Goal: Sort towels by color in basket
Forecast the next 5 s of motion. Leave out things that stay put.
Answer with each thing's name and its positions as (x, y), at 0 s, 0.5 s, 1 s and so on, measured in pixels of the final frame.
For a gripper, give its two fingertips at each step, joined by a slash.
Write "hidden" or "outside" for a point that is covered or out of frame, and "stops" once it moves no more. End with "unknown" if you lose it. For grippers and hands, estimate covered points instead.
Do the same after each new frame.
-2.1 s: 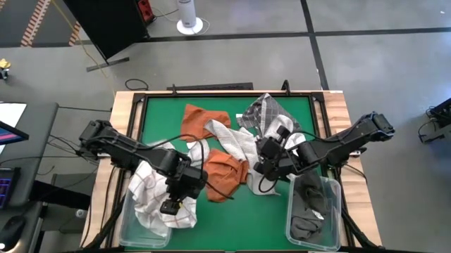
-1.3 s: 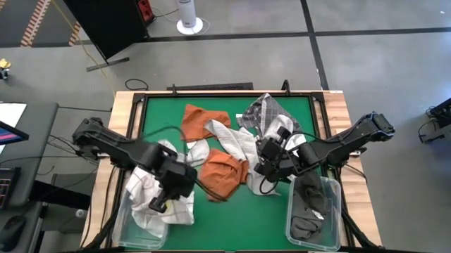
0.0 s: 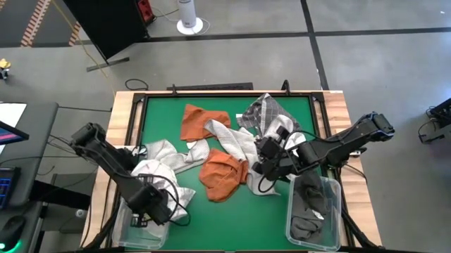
robot's left gripper: (140, 199)/(139, 206) (150, 190)/(148, 198) (154, 173)/(153, 181) (155, 174)/(153, 182) (155, 174)/(153, 182) (161, 173)/(159, 182) (169, 169)/(169, 183) (170, 168)/(173, 184) (174, 173)/(175, 186) (173, 182)/(173, 182) (146, 197)/(146, 198)
robot's right gripper: (254, 142)/(256, 139) (214, 173)/(214, 170) (191, 198)/(191, 185) (185, 201)/(184, 187) (181, 196)/(180, 191) (178, 187)/(178, 187) (174, 180)/(174, 179) (171, 177)/(171, 176) (170, 175)/(170, 175) (171, 182)/(172, 175) (188, 186)/(189, 171)

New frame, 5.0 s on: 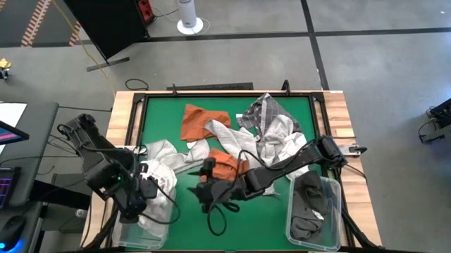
robot's left gripper: (146, 197)/(146, 198) (148, 204)/(148, 204) (151, 204)/(151, 204) (150, 209)/(150, 209) (152, 211)/(152, 211) (151, 205)/(150, 214) (150, 199)/(149, 211) (147, 189)/(145, 201) (160, 171)/(159, 181) (162, 162)/(161, 170) (149, 167)/(149, 176)
robot's right gripper: (188, 186)/(189, 171) (207, 173)/(209, 158) (221, 156)/(226, 142) (221, 161)/(225, 146) stops

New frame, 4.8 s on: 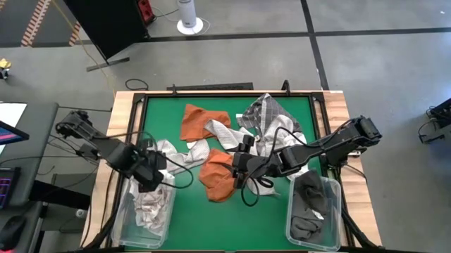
robot's left gripper: (155, 162)/(155, 171) (148, 173)/(147, 181) (143, 177)/(142, 186) (148, 189)/(146, 198) (152, 192)/(150, 199) (153, 195)/(151, 201) (149, 203)/(148, 209) (160, 182)/(158, 189) (184, 157)/(182, 164) (201, 133)/(201, 140) (202, 133)/(203, 139)
robot's right gripper: (222, 164)/(226, 149) (221, 163)/(225, 149) (221, 164)/(225, 149) (221, 164)/(225, 150) (221, 164)/(225, 150) (221, 164)/(225, 150) (221, 164)/(225, 150) (227, 162)/(230, 148) (235, 143)/(238, 131) (262, 114)/(270, 106) (265, 107)/(272, 99)

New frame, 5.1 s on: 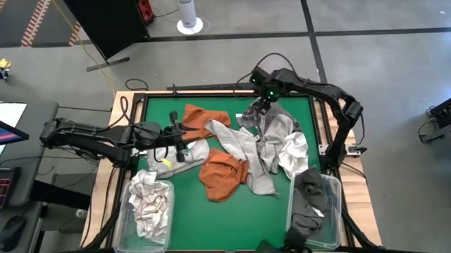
gray plaid towel: (270, 127) (270, 127) (269, 128) (268, 128) (262, 132) (260, 139) (271, 155) (283, 178) (270, 176) (262, 176) (263, 177)
robot's left gripper: (200, 130)/(201, 137) (196, 132)/(197, 138) (194, 133)/(194, 139) (190, 132)/(191, 138) (190, 133)/(191, 139) (191, 135)/(192, 141) (190, 137)/(191, 143) (190, 137)/(191, 143) (206, 152)/(205, 158) (216, 165)/(214, 171) (218, 163)/(214, 174)
robot's right gripper: (263, 106)/(270, 97) (251, 104)/(255, 94) (256, 110)/(256, 100) (255, 110)/(255, 110) (252, 103)/(252, 103) (271, 119)/(271, 119) (297, 140)/(297, 140) (304, 162)/(304, 161) (262, 167)/(262, 167) (248, 172)/(248, 171) (256, 173)/(256, 173)

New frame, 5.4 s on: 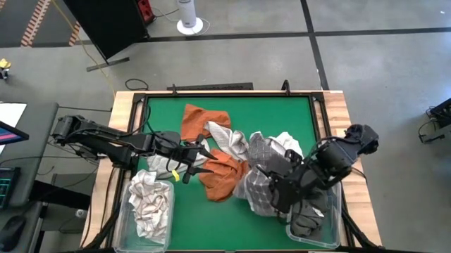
gray plaid towel: (264, 177) (267, 178) (271, 179) (274, 182) (275, 184) (277, 185) (278, 186) (278, 186) (277, 186) (279, 184) (281, 182)
robot's left gripper: (218, 161)/(214, 172) (213, 159)/(210, 170) (208, 157)/(204, 168) (208, 156)/(204, 167) (207, 156)/(204, 167) (206, 153)/(203, 164) (201, 152)/(198, 163) (186, 147)/(183, 158) stops
robot's right gripper: (268, 184)/(268, 184) (282, 196)/(282, 195) (304, 196)/(304, 196) (309, 209)/(309, 208) (308, 212)/(314, 206) (295, 198)/(302, 190) (257, 184)/(262, 175) (259, 196)/(263, 186) (267, 206)/(271, 197) (270, 199)/(270, 198) (287, 186)/(287, 185)

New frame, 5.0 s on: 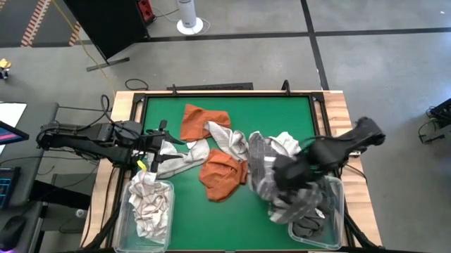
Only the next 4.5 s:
clear plastic basket: (317, 212) (317, 212) (317, 212) (317, 215) (315, 213) (313, 208) (311, 202) stops
dark gray towel: (311, 203) (311, 203) (311, 203) (311, 206) (310, 204) (308, 200) (305, 195) stops
robot's right gripper: (287, 186)/(287, 185) (313, 203)/(313, 202) (306, 215)/(306, 214) (303, 218)/(304, 218) (299, 217)/(300, 217) (301, 201)/(302, 201) (301, 204)/(306, 199) (305, 195)/(315, 189) (291, 179)/(298, 172) (262, 170)/(267, 162)

